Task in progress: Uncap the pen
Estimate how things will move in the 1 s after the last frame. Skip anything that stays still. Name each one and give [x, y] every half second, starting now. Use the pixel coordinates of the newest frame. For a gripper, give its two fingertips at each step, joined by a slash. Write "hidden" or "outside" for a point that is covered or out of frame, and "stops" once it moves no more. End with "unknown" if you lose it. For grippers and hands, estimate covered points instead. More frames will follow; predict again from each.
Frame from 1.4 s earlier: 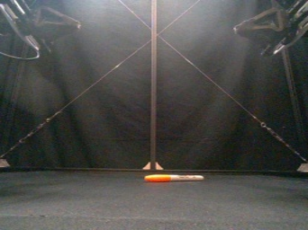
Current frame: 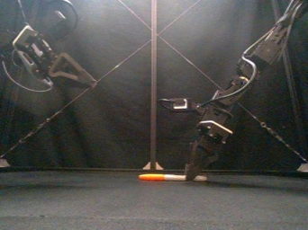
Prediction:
marker pen with orange cap: [172, 178] [155, 143] [154, 140]
left gripper: [95, 82]/[93, 86] [128, 120]/[126, 130] [131, 141]/[131, 142]
right gripper: [189, 181]/[190, 179] [173, 146]/[174, 144] [171, 144]/[172, 141]

